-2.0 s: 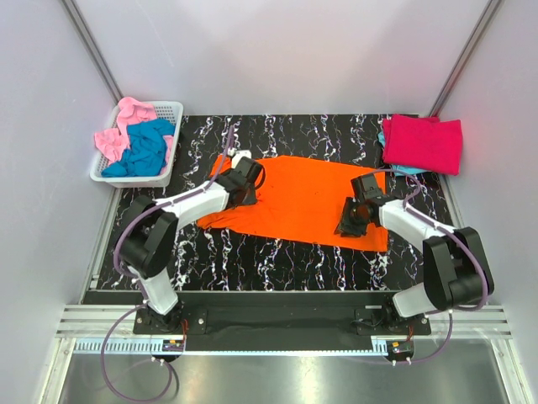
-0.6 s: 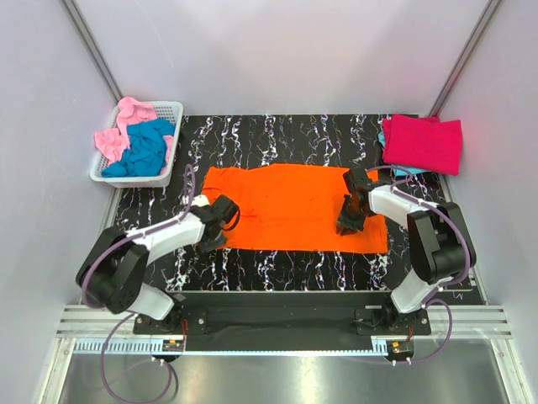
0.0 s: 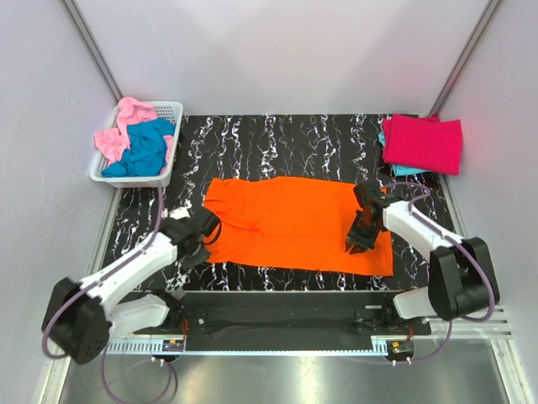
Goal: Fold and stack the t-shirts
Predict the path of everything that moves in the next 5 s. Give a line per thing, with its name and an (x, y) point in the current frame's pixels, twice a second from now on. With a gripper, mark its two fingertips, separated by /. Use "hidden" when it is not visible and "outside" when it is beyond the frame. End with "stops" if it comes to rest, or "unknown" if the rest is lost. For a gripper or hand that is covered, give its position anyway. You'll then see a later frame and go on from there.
orange t-shirt: (293, 226) (293, 226) (293, 226) (293, 226) (293, 226) (293, 226) (296, 234) (296, 239) (296, 240) (296, 240) (294, 234)
robot's left gripper: (193, 263)/(200, 260) (201, 201)/(217, 192) (204, 173)/(217, 166) (214, 178)/(226, 171) (222, 192)/(225, 190) (228, 181)/(228, 181) (235, 216)/(235, 216) (215, 243)/(222, 242) (221, 224)/(232, 221) (233, 221)/(236, 220) (233, 200)/(233, 199)
robot's right gripper: (347, 250)/(350, 252) (342, 212)/(346, 214) (330, 208)/(338, 211) (330, 209)/(337, 212) (330, 212)/(336, 216) (330, 214)/(336, 217) stops

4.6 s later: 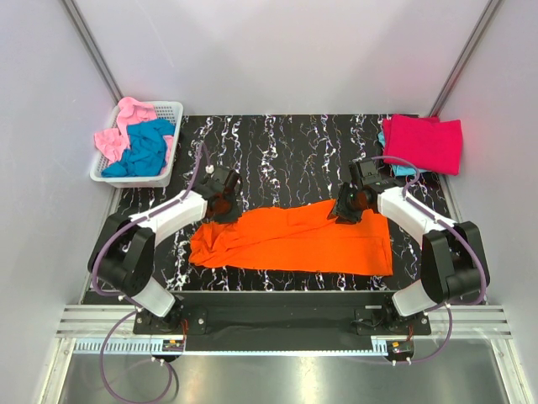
orange t-shirt: (296, 240) (294, 234) (292, 227) (294, 231) (298, 238) stops
robot's left gripper: (235, 220)/(235, 220) (233, 192)/(233, 192) (228, 166)/(229, 166) (231, 203)/(231, 203) (235, 247)/(236, 247) (231, 236)/(241, 234) (217, 225)/(225, 222) (214, 223)/(222, 220) (212, 225)/(220, 222) (216, 225)/(216, 225) (217, 201)/(217, 201)

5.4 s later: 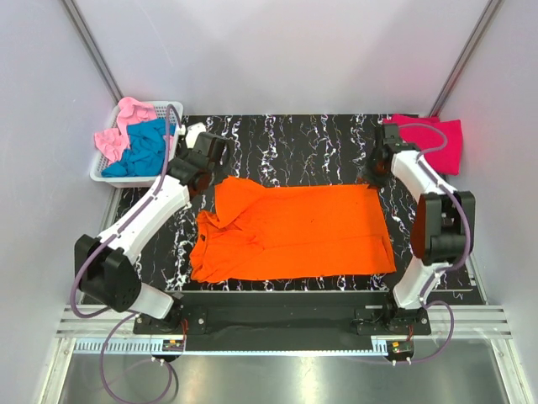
orange t-shirt: (292, 232) (292, 232) (292, 232) (292, 232) (292, 232) (292, 223) (291, 215) (291, 214) (291, 213) (292, 218) (293, 227)
robot's left gripper: (215, 176)/(215, 176) (215, 176)/(215, 176) (216, 177)/(216, 177) (216, 177)/(216, 177) (216, 177)/(216, 177) (215, 147)/(215, 147) (223, 133)/(223, 133) (225, 130)/(225, 130) (223, 142)/(223, 142) (223, 160)/(223, 160) (215, 193)/(215, 193)
robot's right gripper: (360, 182)/(367, 187) (365, 185)/(372, 189) (375, 184)/(382, 188) (371, 183)/(378, 187) (373, 186)/(373, 186) (379, 173)/(379, 173) (380, 171)/(380, 171) (380, 171)/(380, 171) (380, 173)/(380, 173) (383, 183)/(383, 183) (383, 209)/(383, 209)

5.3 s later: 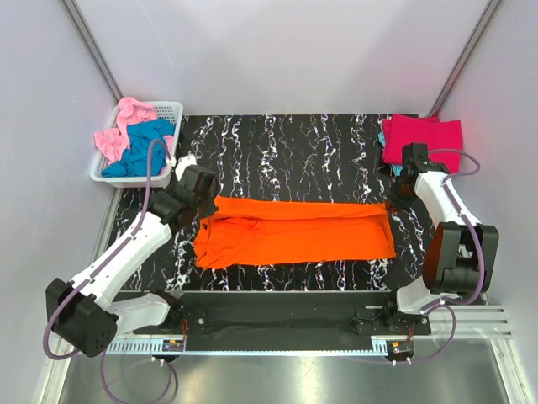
robot's left gripper: (209, 207)/(210, 207) (208, 223)/(210, 222) (202, 227)/(204, 227) (229, 217)/(232, 216) (245, 209)/(249, 206) (247, 211)/(253, 208) (247, 215)/(252, 213) (253, 219)/(253, 219) (253, 232)/(253, 232) (231, 234)/(240, 230) (225, 226)/(233, 220)
robot's right gripper: (389, 209)/(389, 209) (388, 215)/(398, 222) (389, 205)/(396, 211) (344, 207)/(349, 209) (320, 213)/(323, 213) (319, 213)/(323, 214) (321, 212)/(324, 213) (321, 212)/(324, 213) (321, 212)/(324, 213) (289, 213)/(301, 214) (265, 209)/(272, 208)

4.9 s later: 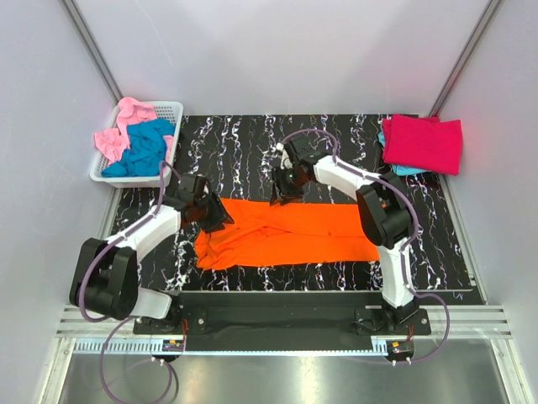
robot's left gripper: (225, 227)/(233, 221) (225, 228)/(233, 221) (223, 225)/(229, 219) (223, 222)/(230, 216) (222, 219)/(228, 213) (221, 219)/(227, 213) (219, 217)/(226, 211) (218, 214)/(224, 209) (221, 201)/(228, 196) (215, 236)/(223, 232) (206, 248)/(215, 243)
robot's right gripper: (271, 204)/(280, 204) (249, 217)/(256, 216) (248, 220)/(255, 218) (251, 217)/(257, 214) (254, 221)/(255, 221) (253, 218)/(253, 218) (259, 249)/(264, 246) (259, 251)/(265, 248) (260, 241)/(266, 238) (253, 234)/(259, 231) (248, 241)/(255, 238)

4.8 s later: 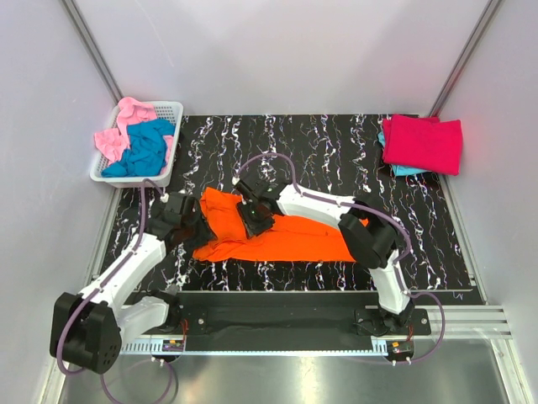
orange t-shirt: (293, 231) (293, 231) (293, 231) (293, 231) (293, 230) (293, 230) (293, 230) (290, 228) (285, 219) (285, 210) (279, 212)
robot's left gripper: (207, 242)/(216, 237) (202, 253)/(211, 248) (194, 254)/(203, 249) (193, 249)/(201, 244) (195, 230)/(204, 225) (220, 225)/(229, 222) (225, 231)/(234, 228) (219, 226)/(228, 224) (219, 202)/(227, 199) (228, 178)/(236, 175) (244, 159)/(251, 154)
robot's right gripper: (249, 237)/(255, 234) (247, 245)/(253, 243) (247, 249)/(253, 247) (245, 249)/(253, 247) (242, 236)/(265, 226) (291, 211)/(316, 204) (312, 220)/(338, 217) (311, 227)/(335, 226) (307, 219)/(330, 219) (303, 215)/(326, 215) (288, 228)/(310, 230)

